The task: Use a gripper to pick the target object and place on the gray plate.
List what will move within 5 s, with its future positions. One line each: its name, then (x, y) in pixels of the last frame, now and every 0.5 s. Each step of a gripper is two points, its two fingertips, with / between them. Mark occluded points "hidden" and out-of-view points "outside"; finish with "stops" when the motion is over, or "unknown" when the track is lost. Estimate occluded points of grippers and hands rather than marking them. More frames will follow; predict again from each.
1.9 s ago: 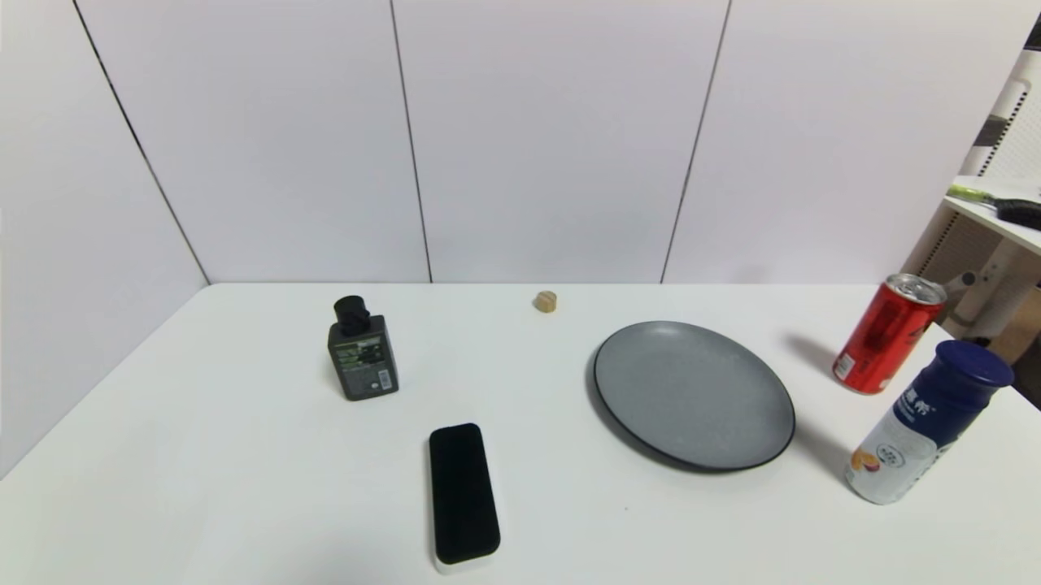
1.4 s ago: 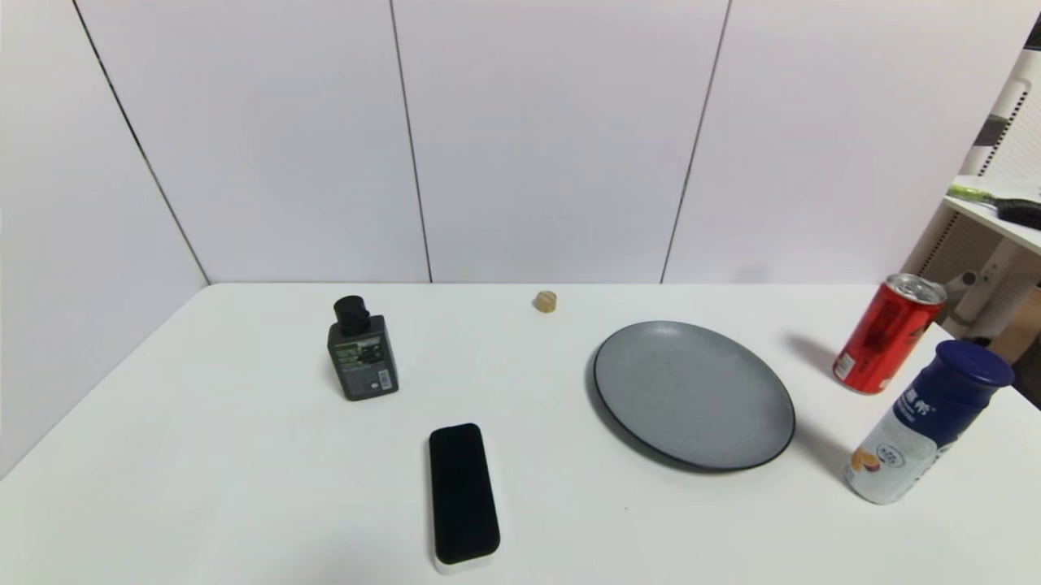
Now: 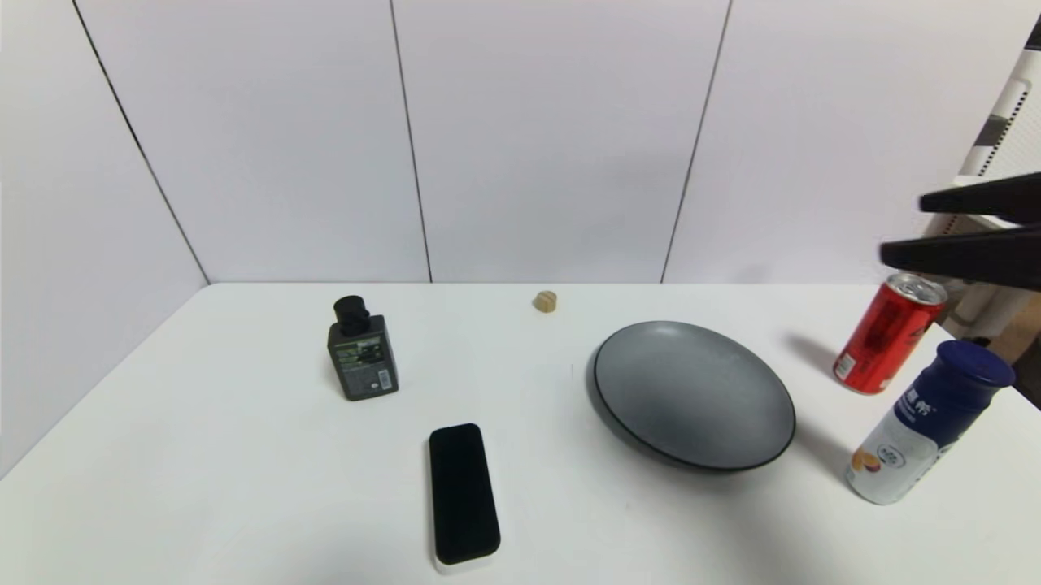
robot's right gripper: (883, 242)/(921, 195) (612, 250)/(661, 218) (534, 276)/(592, 249) (512, 294)/(573, 267) (508, 286)/(565, 263) (519, 303)/(572, 281) (519, 306)/(572, 286) (512, 300)/(565, 282) (519, 306)/(570, 289) (519, 306)/(570, 289) (527, 304)/(561, 293)

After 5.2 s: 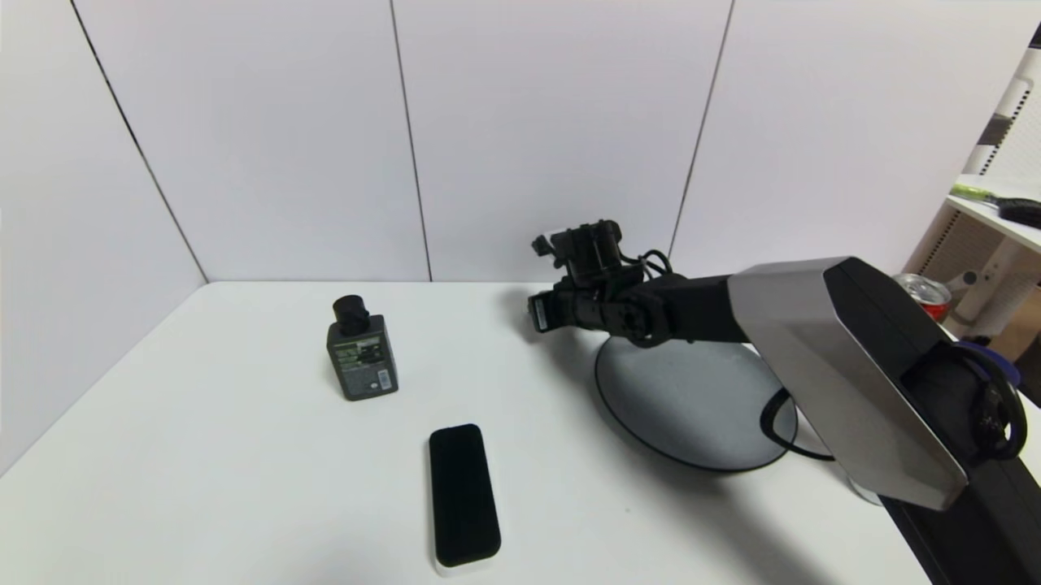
robot's right gripper: (533, 303)/(556, 295) (538, 300)/(550, 296) (552, 264)/(566, 261) (629, 265)/(645, 262) (676, 303)/(692, 298) (677, 346)/(693, 341) (673, 359)/(688, 353) (670, 361)/(688, 355) (658, 365)/(704, 348) (713, 330)/(783, 304) (1004, 322)/outside

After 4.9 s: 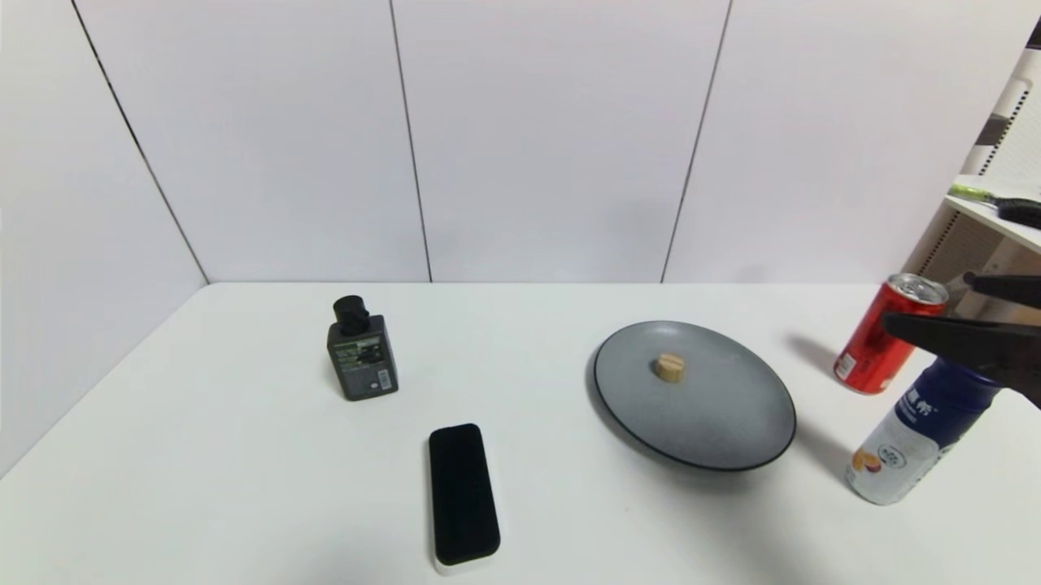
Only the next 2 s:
robot's right gripper: (899, 314)/(988, 280) outside outside outside outside

